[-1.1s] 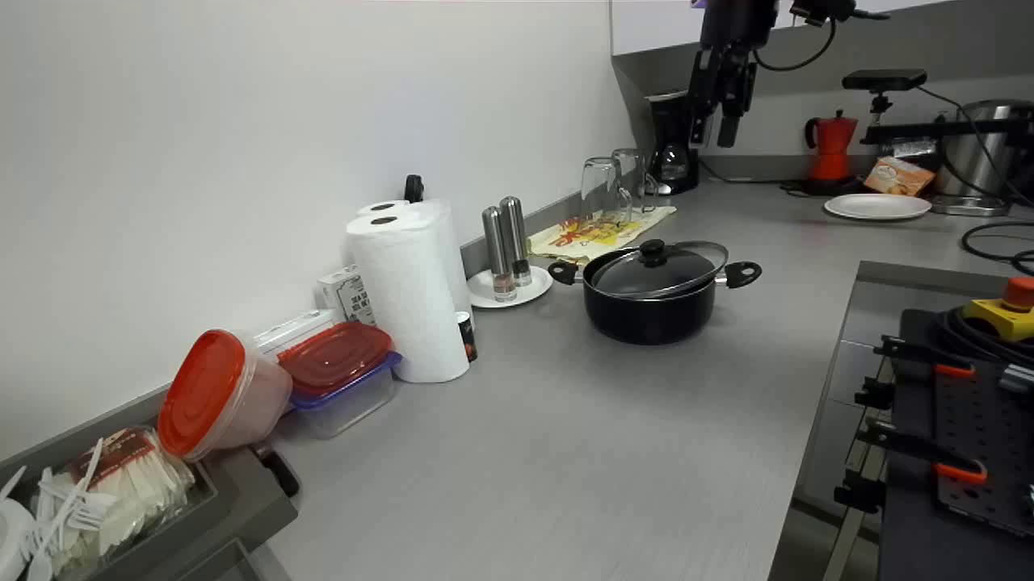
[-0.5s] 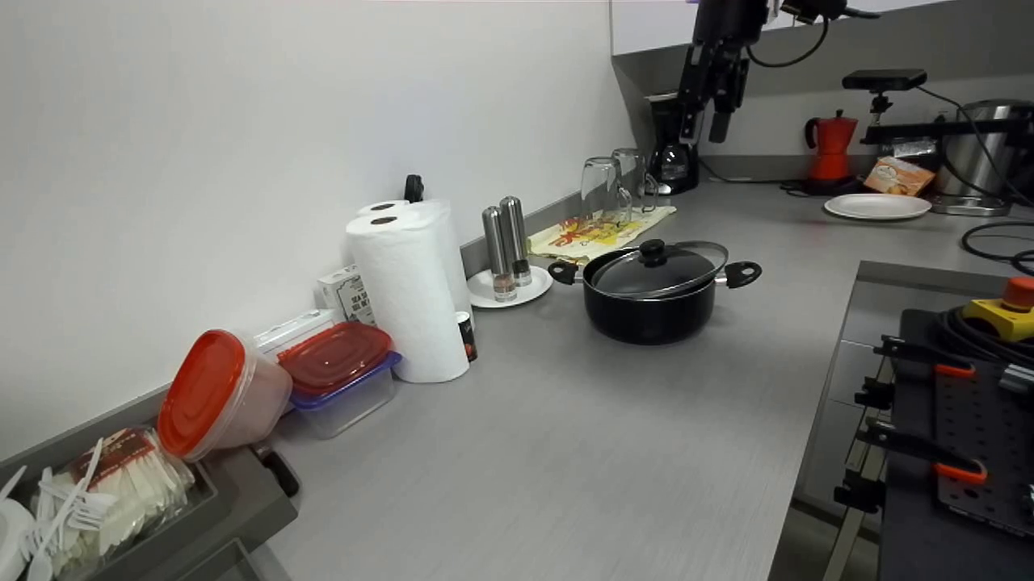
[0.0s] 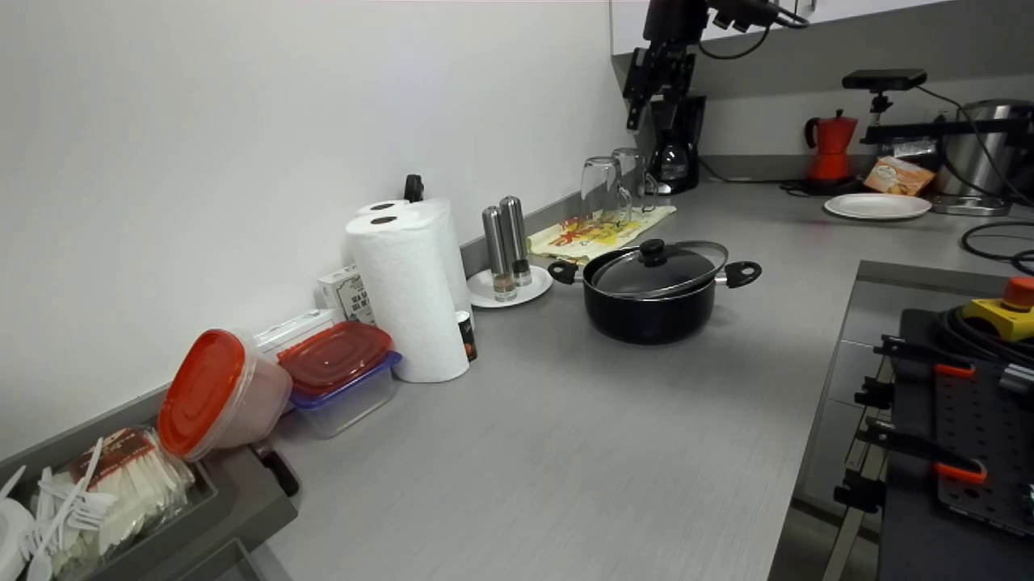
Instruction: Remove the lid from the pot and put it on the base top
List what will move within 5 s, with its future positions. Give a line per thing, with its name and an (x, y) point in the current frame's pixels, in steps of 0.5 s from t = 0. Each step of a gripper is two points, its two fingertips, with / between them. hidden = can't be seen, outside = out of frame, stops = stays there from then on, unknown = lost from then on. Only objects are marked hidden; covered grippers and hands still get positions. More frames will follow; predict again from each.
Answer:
gripper: (662, 130)/(634, 136) (656, 154)/(629, 166) (667, 174)/(641, 188) (677, 200)/(652, 216) (669, 228)/(643, 245) (649, 233)/(622, 250) (648, 233)/(622, 250) (652, 223)/(626, 241) (664, 226)/(638, 244) (668, 233)/(643, 251) (664, 241)/(642, 257)

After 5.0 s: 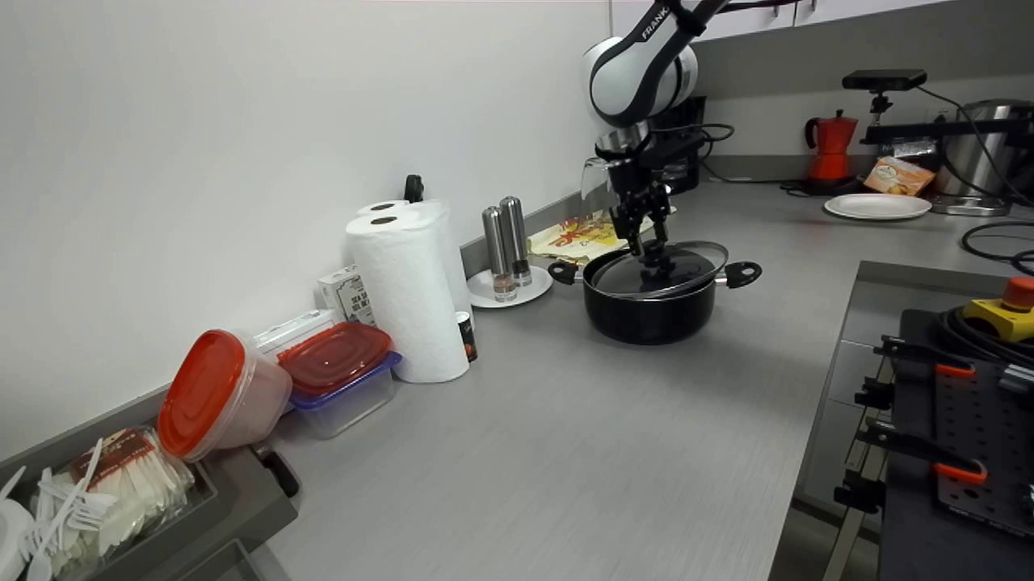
glass lid with black knob: (659, 270) (658, 268) (645, 254) (614, 221) (573, 243) (531, 293) (523, 367) (522, 414) (531, 430) (547, 437) (576, 429)
gripper: (664, 241)/(642, 257) (661, 248)/(647, 257) (650, 233)/(636, 242) (623, 196)/(608, 204) (577, 213)/(564, 222) (534, 259)/(521, 271) (527, 332)/(516, 348) (525, 381)/(517, 401) (527, 391)/(524, 413) (541, 399)/(542, 421) (573, 392)/(574, 412)

